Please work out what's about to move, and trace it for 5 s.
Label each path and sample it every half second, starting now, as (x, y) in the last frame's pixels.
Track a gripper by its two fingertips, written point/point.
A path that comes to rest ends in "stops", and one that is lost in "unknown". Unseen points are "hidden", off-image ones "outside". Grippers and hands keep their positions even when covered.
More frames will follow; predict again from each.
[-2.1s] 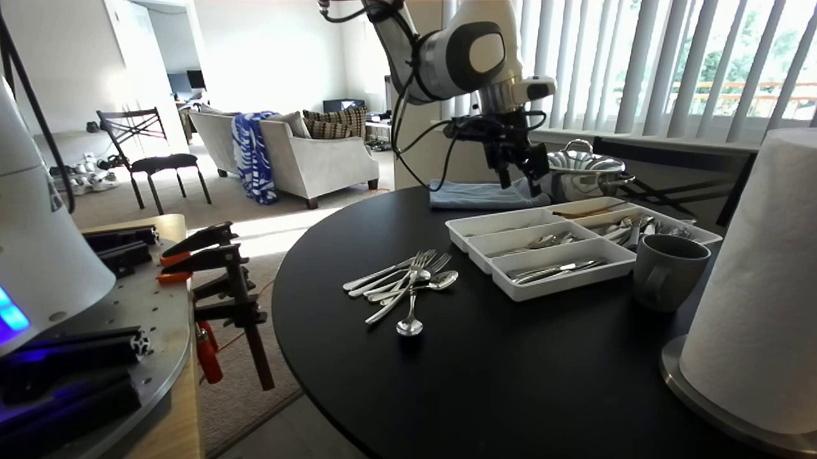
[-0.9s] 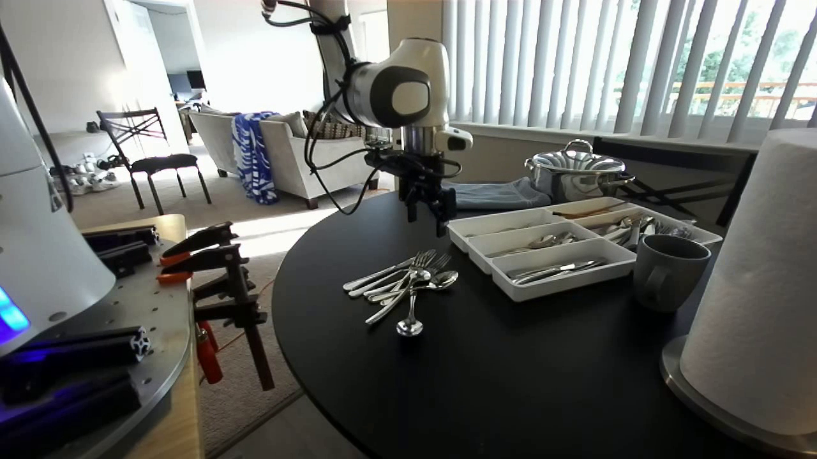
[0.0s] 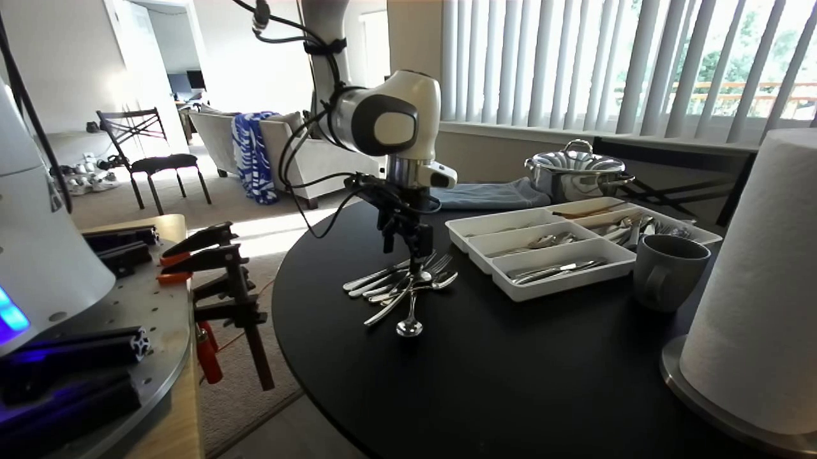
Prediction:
silver spoon: (398, 297) (398, 297) (398, 297) (398, 297) (398, 297) (397, 298) (400, 295) (408, 288) (434, 256) (468, 211) (502, 181)
gripper: (413, 271)/(389, 254) (407, 275)/(384, 257) (416, 267)/(392, 250) (435, 270)/(403, 255) (438, 271)/(403, 257) (432, 291)/(400, 275) (426, 292)/(410, 284) (433, 285)/(418, 278) (448, 219)/(433, 216) (470, 187)/(455, 185) (526, 152)/(512, 150)

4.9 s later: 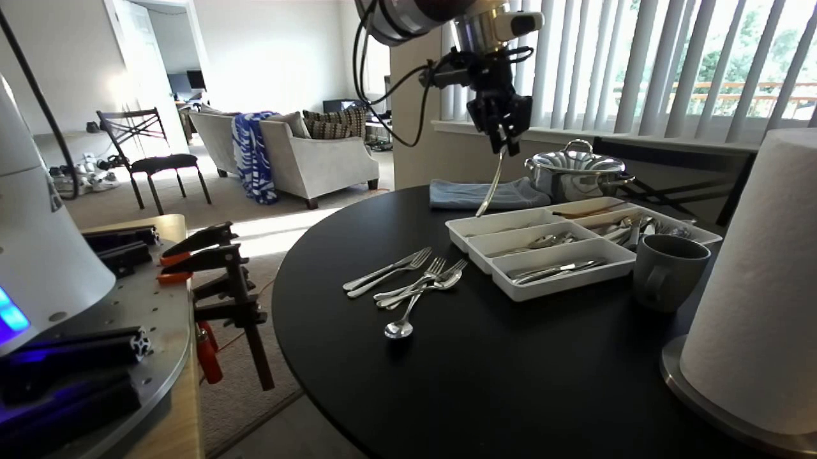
silver spoon: (493, 179) (519, 194) (522, 216) (527, 237) (530, 246) stops
gripper: (512, 155)/(498, 153) (539, 171)/(526, 168) (543, 198)/(530, 193) (540, 207)/(520, 199) (539, 164)/(509, 156) (489, 189)/(462, 178) (419, 239)/(398, 222) (405, 251)/(385, 233) (414, 262)/(393, 243) (418, 279)/(398, 261) (421, 275)/(409, 267)

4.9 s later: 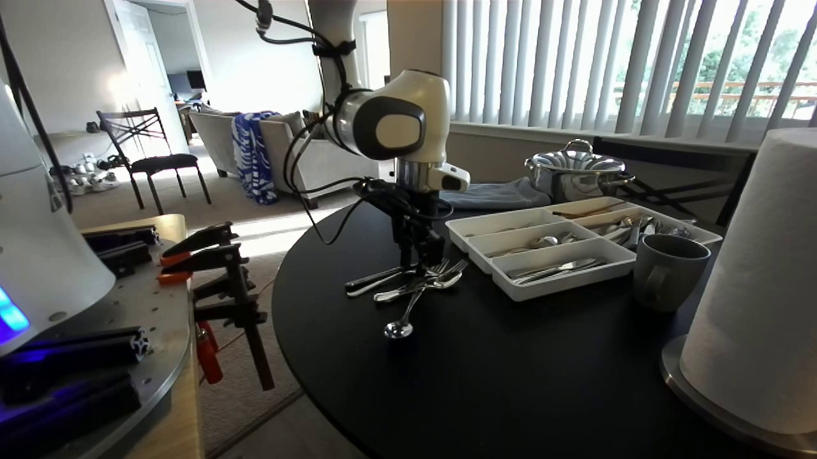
silver fork: (389, 272) (400, 269) (411, 254) (419, 216) (453, 200) (525, 190) (533, 210) (541, 230) (547, 246) (551, 256) (555, 265)
silver fork: (394, 275) (401, 277) (410, 285) stops
gripper: (421, 277)/(406, 266) (418, 270)/(416, 268) (427, 254)/(427, 254) (433, 213)/(433, 213) (474, 198)/(474, 198) (548, 186)/(547, 186) (548, 218)/(547, 218) (553, 239)/(553, 239) (568, 240)/(566, 240) (572, 232)/(552, 226) (527, 200)/(495, 191)

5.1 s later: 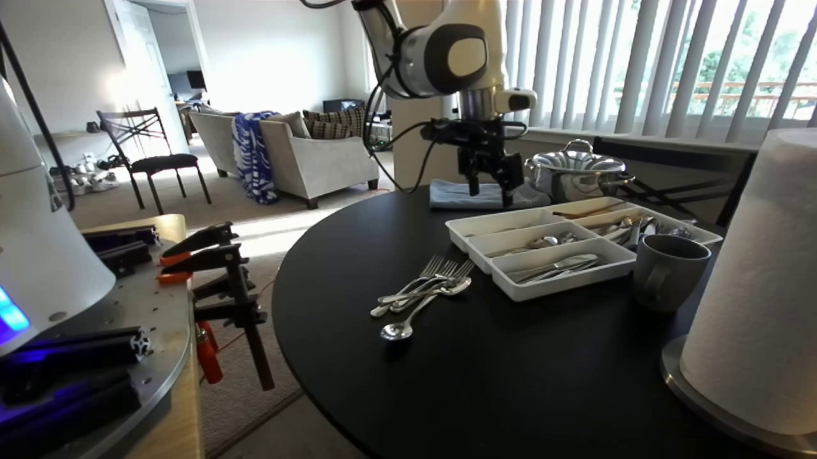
silver fork: (435, 287) (435, 287) (435, 287) (435, 287) (435, 287) (436, 288) (440, 293) (445, 302) stops
gripper: (507, 206)/(476, 196) (457, 240)/(427, 228) (457, 247)/(424, 236) (457, 246)/(422, 237) (450, 268)/(412, 260) (448, 279)/(408, 273) (451, 283)/(409, 278) (460, 296)/(415, 291) (463, 285)/(418, 286) (447, 284)/(405, 280) (446, 287)/(405, 280)

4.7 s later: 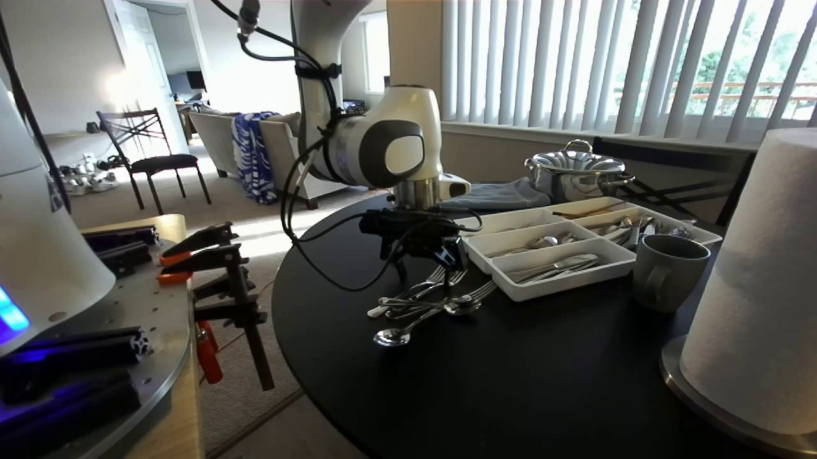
gripper: (446, 287)/(404, 280) (449, 282)/(408, 275) (441, 289)/(400, 280) (436, 291)/(408, 284) (429, 288)/(420, 286) (426, 286)/(418, 284) (432, 265)/(423, 264) (429, 242)/(421, 242) (443, 255)/(418, 253) (447, 275)/(405, 270) (441, 292)/(413, 287)

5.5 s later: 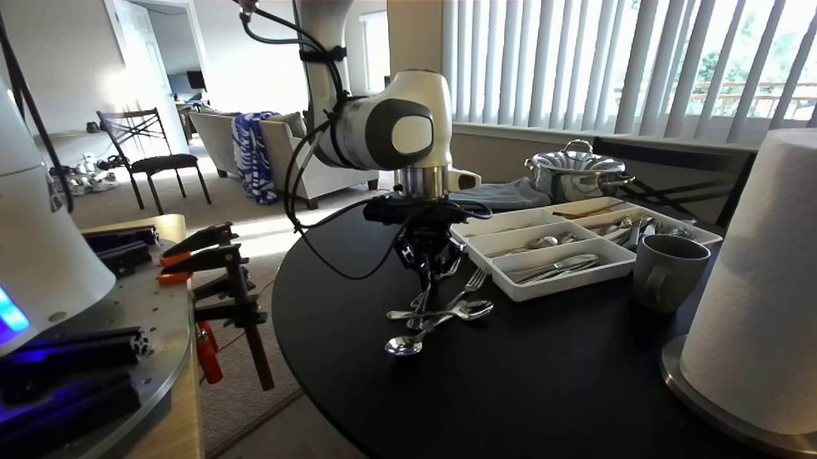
silver spoon: (447, 311) (467, 319) (483, 321) (486, 327) stops
silver fork: (425, 291) (432, 280) (433, 252) (432, 224) (455, 212) (481, 201) (490, 211) (495, 220) (498, 228) stops
silver fork: (435, 282) (438, 277) (438, 251) (437, 224) (460, 212) (485, 202) (494, 212) (499, 220) (503, 228) stops
gripper: (434, 290)/(426, 288) (440, 282)/(436, 281) (442, 249)/(439, 249) (439, 223)/(436, 223) (456, 187)/(453, 186) (486, 196)/(484, 195) (495, 213)/(493, 212) (501, 221)/(496, 218) (509, 213)/(492, 206) (495, 197)/(466, 193) (481, 233)/(442, 234)

